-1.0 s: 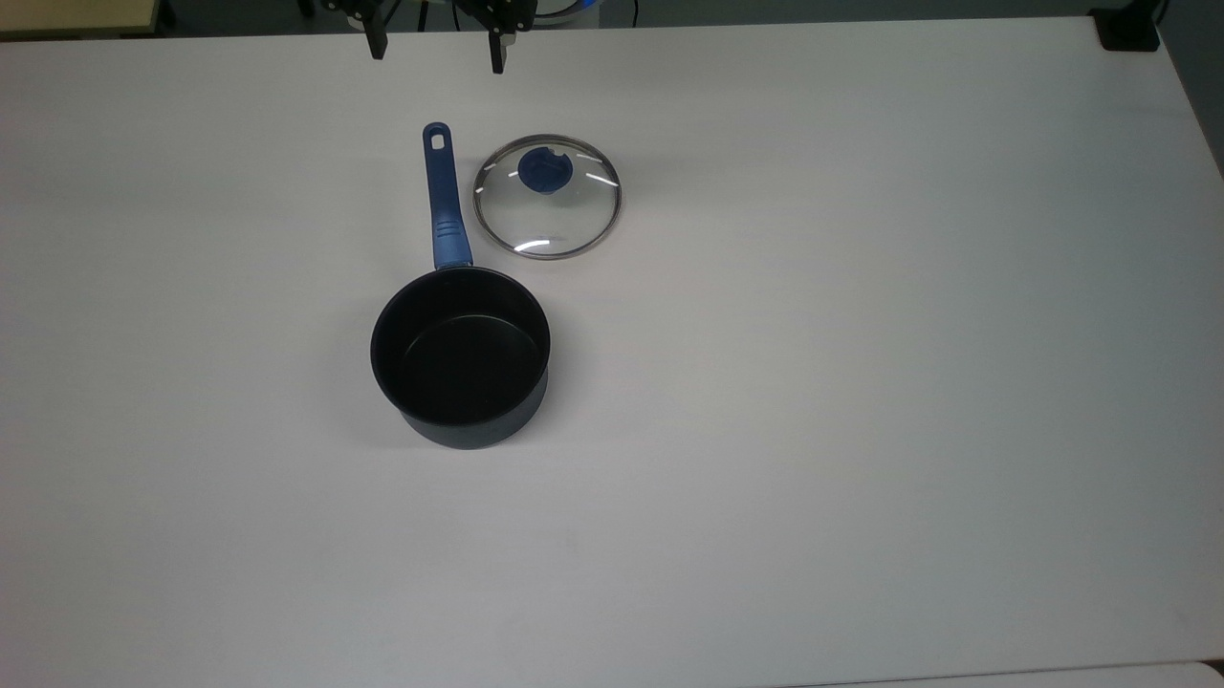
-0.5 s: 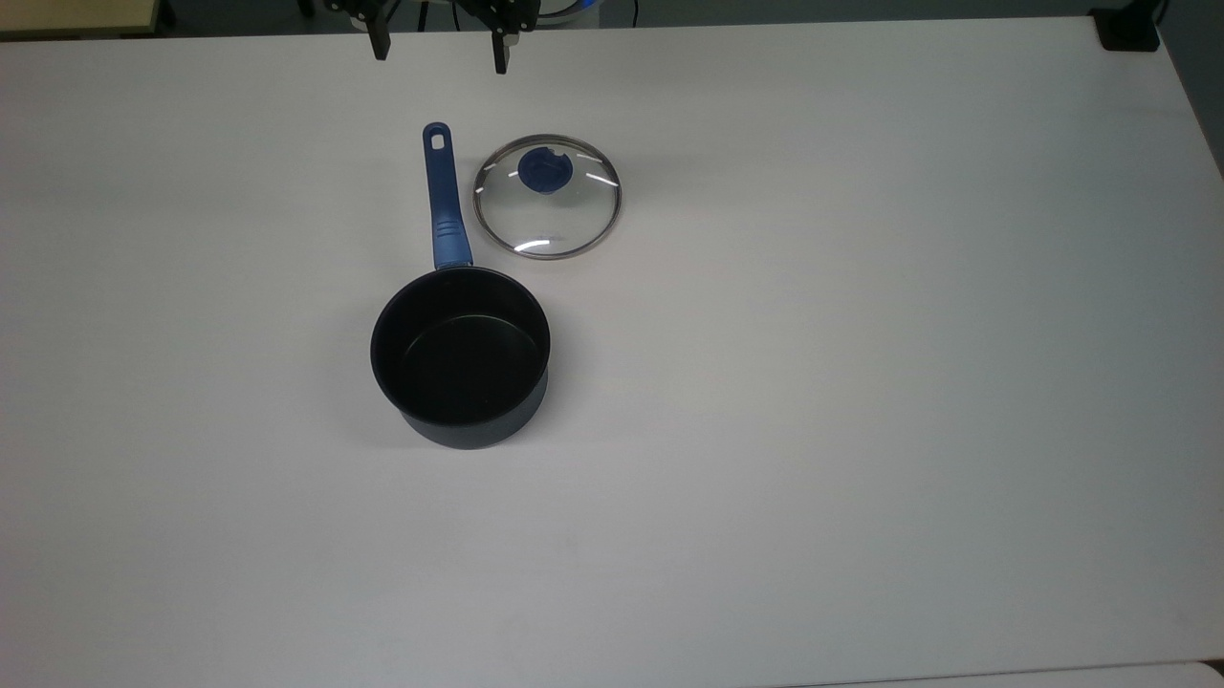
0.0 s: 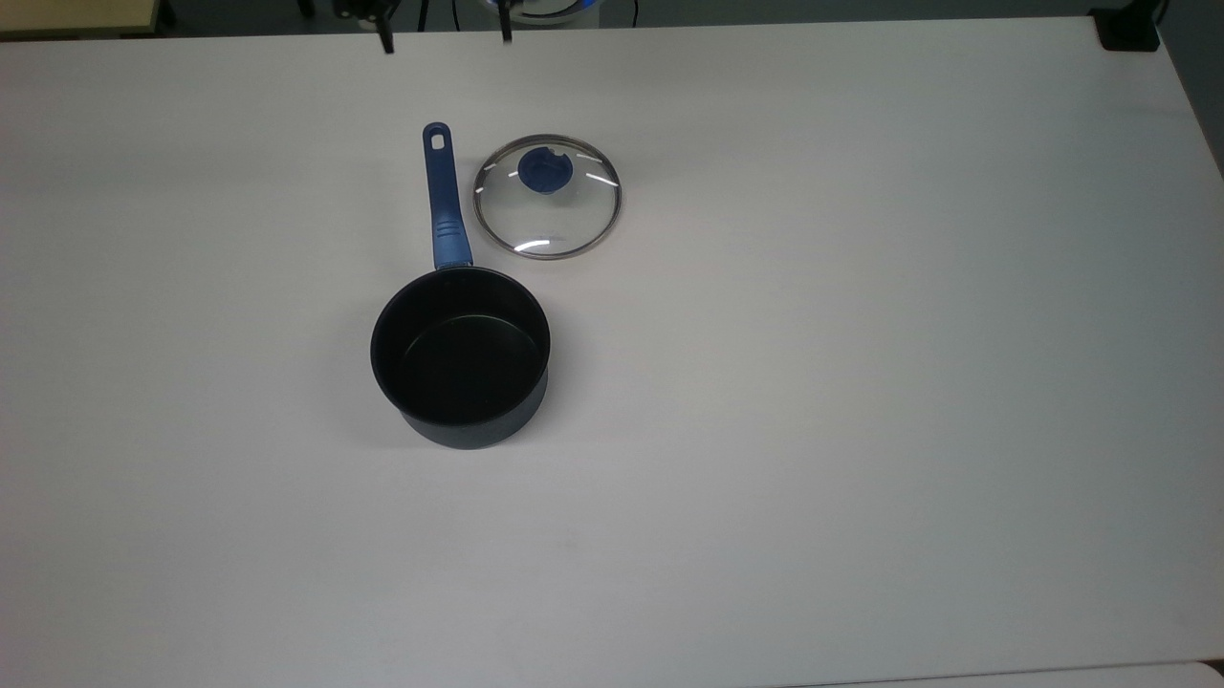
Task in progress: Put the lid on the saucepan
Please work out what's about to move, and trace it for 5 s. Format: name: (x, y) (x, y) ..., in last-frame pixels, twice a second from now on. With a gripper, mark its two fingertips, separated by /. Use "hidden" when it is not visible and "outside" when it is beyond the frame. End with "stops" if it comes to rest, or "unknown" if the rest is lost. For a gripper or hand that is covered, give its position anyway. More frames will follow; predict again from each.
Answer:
glass lid with blue knob: (547, 195) (547, 195) (547, 195) (547, 195) (542, 197) (597, 167) (558, 174) (469, 289) (452, 341) (478, 345) (484, 344)
gripper: (396, 49)/(500, 38) (473, 72)/(559, 47) (536, 144)/(614, 155) (509, 153)/(581, 176) (520, 176)/(571, 196) (570, 151)/(614, 158) (567, 140)/(614, 141) (410, 293)/(456, 298) (428, 315)/(473, 320) (461, 326)/(507, 331) (426, 314)/(514, 330)

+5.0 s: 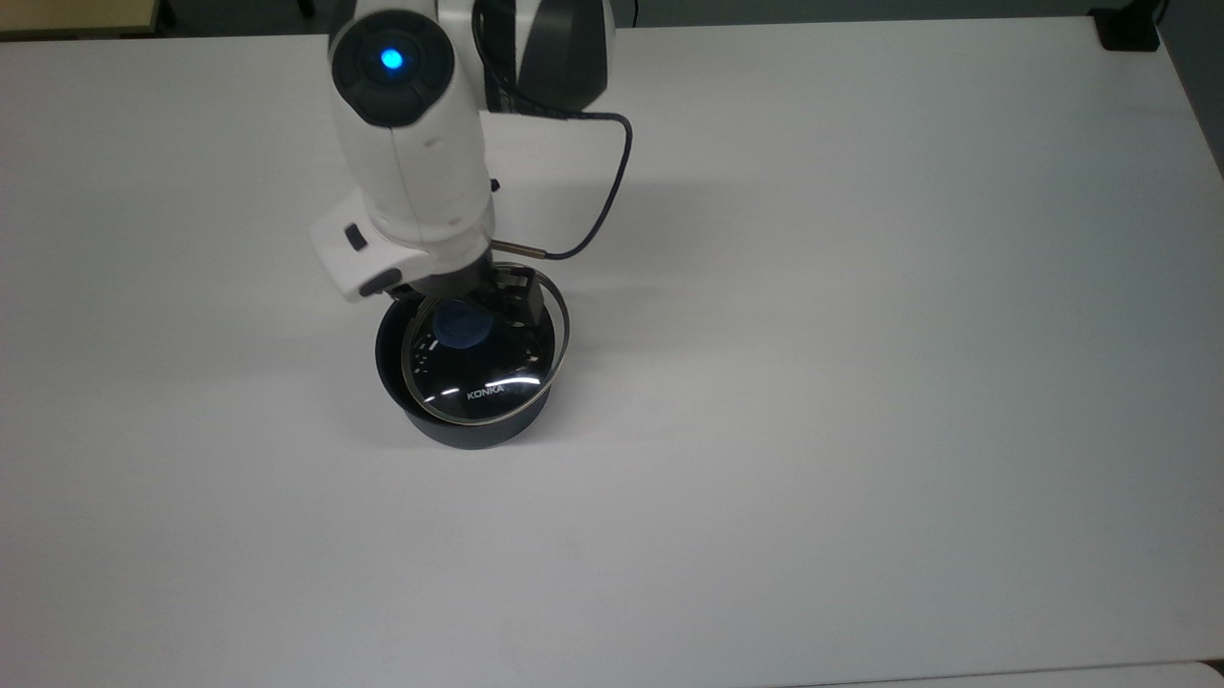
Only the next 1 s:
gripper: (423, 312)/(511, 330) (359, 219)/(458, 245) (385, 70)/(489, 97)

